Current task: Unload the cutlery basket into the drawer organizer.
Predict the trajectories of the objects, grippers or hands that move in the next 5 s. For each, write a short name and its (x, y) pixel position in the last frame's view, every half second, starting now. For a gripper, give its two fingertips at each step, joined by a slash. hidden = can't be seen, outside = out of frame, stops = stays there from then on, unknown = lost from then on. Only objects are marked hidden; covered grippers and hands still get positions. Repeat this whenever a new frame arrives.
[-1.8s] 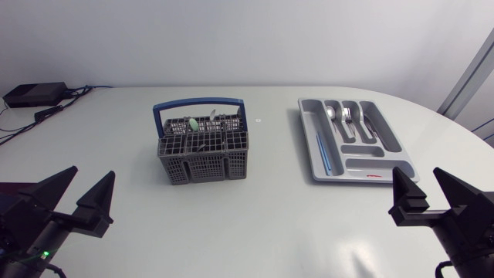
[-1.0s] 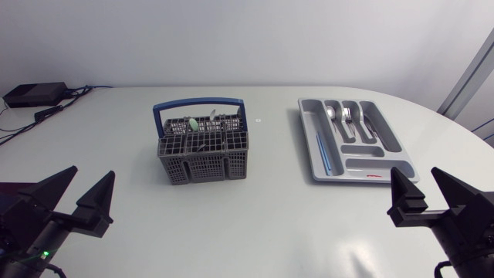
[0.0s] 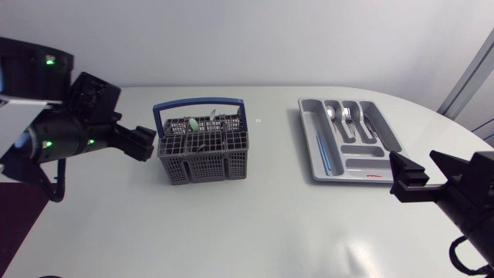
small metal teaspoon: (202, 156) (202, 156) hidden hidden hidden hidden hidden hidden hidden (240, 121) (251, 123)
robot's left gripper: (124, 122)/(159, 142) (167, 124)/(193, 152) (184, 142)/(203, 167) (194, 143)/(202, 153) (195, 145)/(200, 150) (196, 147)/(198, 149) (196, 145)/(197, 146) (197, 133)/(198, 134) (181, 122)/(182, 123) (205, 102)/(206, 103) (248, 124)/(249, 125)
robot's right gripper: (387, 154)/(429, 155) (366, 169)/(402, 166) (355, 170)/(390, 162) (352, 169)/(387, 161) (353, 168)/(388, 160) (353, 169)/(388, 160) (352, 168)/(387, 159) (350, 168)/(385, 159) (354, 164)/(391, 152) (336, 161)/(372, 135) (295, 163)/(322, 134)

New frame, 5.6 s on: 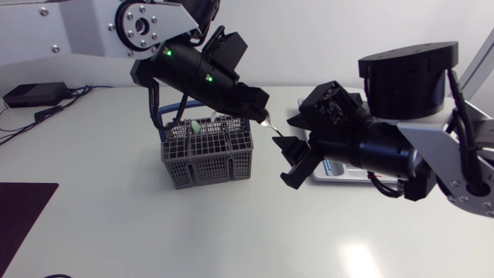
small metal teaspoon: (272, 127) (269, 129) (267, 132) (286, 140) (305, 149) (324, 156) (344, 162) (363, 168) (371, 171) stops
robot's left gripper: (262, 125)/(264, 125) (259, 126)/(260, 126) (257, 128)/(258, 128) (257, 129)/(258, 129) (252, 126)/(267, 128) (223, 111)/(240, 114) (200, 127)/(221, 140) (183, 140)/(208, 159) (169, 150)/(195, 171) (158, 172)/(178, 191) (170, 191)/(173, 193)
robot's right gripper: (272, 142)/(288, 124) (268, 138)/(275, 130) (268, 138)/(270, 136) (269, 137)/(269, 136) (269, 158)/(270, 157) (332, 159)/(333, 158) (364, 164)/(364, 164) (370, 170)/(370, 170) (374, 172)/(376, 155) (310, 153)/(317, 128) (265, 120)/(266, 117)

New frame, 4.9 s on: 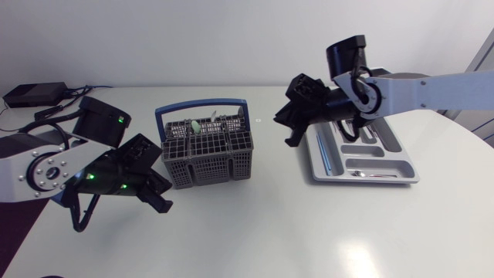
grey cutlery basket with blue handle: (208, 148) (208, 148) (204, 154) (207, 161) (211, 163) (209, 163) (203, 163) (200, 164) stops
round metal spoon: (235, 127) (235, 127) (241, 142) hidden (240, 171) (234, 176) (224, 184) (218, 189) (218, 189) (218, 189) (212, 187)
robot's left gripper: (167, 189)/(171, 192) (170, 189)/(171, 191) (159, 176)/(161, 177) (163, 159)/(165, 160) (176, 132)/(178, 133) (173, 142)/(175, 143) (187, 134)/(189, 135) (165, 128)/(166, 129) (164, 135)/(166, 137) (192, 166)/(193, 168) (190, 178)/(191, 180)
robot's right gripper: (274, 121)/(277, 117) (247, 106)/(248, 106) (239, 120)/(239, 119) (217, 149)/(217, 148) (224, 148)/(224, 147) (262, 167)/(262, 166) (236, 187)/(237, 186) (247, 163)/(247, 162) (259, 158)/(260, 157) stops

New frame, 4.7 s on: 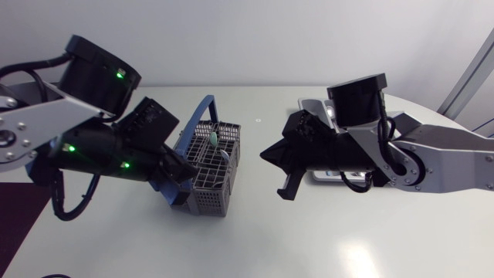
grey cutlery basket with blue handle: (200, 164) (199, 160) (199, 157) (195, 154) (199, 158) (202, 159) (202, 159) (202, 159) (207, 158) stops
round metal spoon: (218, 189) (208, 185) (199, 181) (187, 179) (165, 177) (161, 169) (161, 169) (161, 169) (166, 170) stops
robot's left gripper: (195, 178)/(197, 180) (184, 175)/(186, 176) (172, 175)/(174, 177) (165, 172)/(167, 173) (155, 155)/(157, 156) (159, 145)/(161, 146) (127, 145)/(129, 146) (148, 171)/(150, 172) (159, 173)/(161, 174) (136, 158)/(139, 159) (140, 143)/(147, 170)
robot's right gripper: (260, 158)/(261, 156) (254, 151)/(255, 150) (233, 123)/(234, 122) (227, 127)/(228, 126) (235, 152)/(235, 151) (240, 160)/(241, 159) (255, 171)/(256, 169) (256, 179)/(257, 177) (256, 170)/(257, 169) (268, 162)/(269, 161) (271, 177)/(285, 155)

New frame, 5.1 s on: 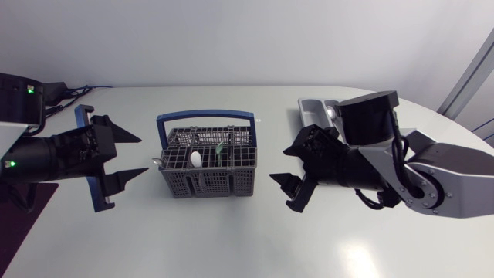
round metal spoon: (168, 170) (168, 170) (169, 170) (170, 169) (165, 163) (157, 153) (152, 140) (167, 126) (230, 125) (251, 131) (261, 137)
robot's left gripper: (143, 146)/(149, 176) (153, 145)/(152, 178) (162, 154)/(159, 172) (163, 164)/(163, 165) (160, 159)/(160, 159) (148, 144)/(148, 144) (136, 130)/(136, 130) (152, 108)/(152, 109) (214, 113)/(214, 113) (241, 118)/(241, 119) (245, 130)/(245, 131)
robot's right gripper: (270, 178)/(285, 154) (269, 180)/(286, 153) (268, 183)/(285, 157) (271, 184)/(288, 158) (272, 185)/(288, 159) (276, 188)/(293, 161) (277, 191)/(294, 162) (274, 182)/(296, 150) (267, 161)/(295, 128) (260, 154)/(282, 126) (258, 153)/(271, 135)

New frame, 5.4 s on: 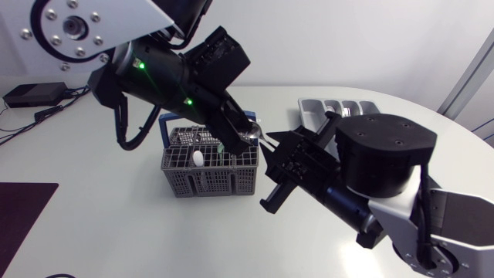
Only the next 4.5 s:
round metal spoon: (269, 143) (271, 144) (272, 146) (281, 149) (321, 161) (360, 171) (381, 155) (379, 164) (371, 169) (369, 170)
robot's left gripper: (249, 134)/(249, 134) (251, 135)/(251, 136) (251, 138)/(253, 140) (244, 129)/(264, 155) (196, 89)/(221, 117) (181, 109)/(202, 135) (181, 124)/(201, 149) (181, 137)/(202, 160) (182, 152)/(203, 173) (182, 153)/(203, 174)
robot's right gripper: (260, 144)/(267, 135) (265, 140)/(266, 139) (266, 142)/(266, 142) (267, 146)/(267, 145) (315, 155)/(315, 155) (349, 172)/(349, 171) (371, 160)/(371, 160) (372, 169)/(372, 169) (369, 177)/(367, 161) (377, 169)/(378, 143)

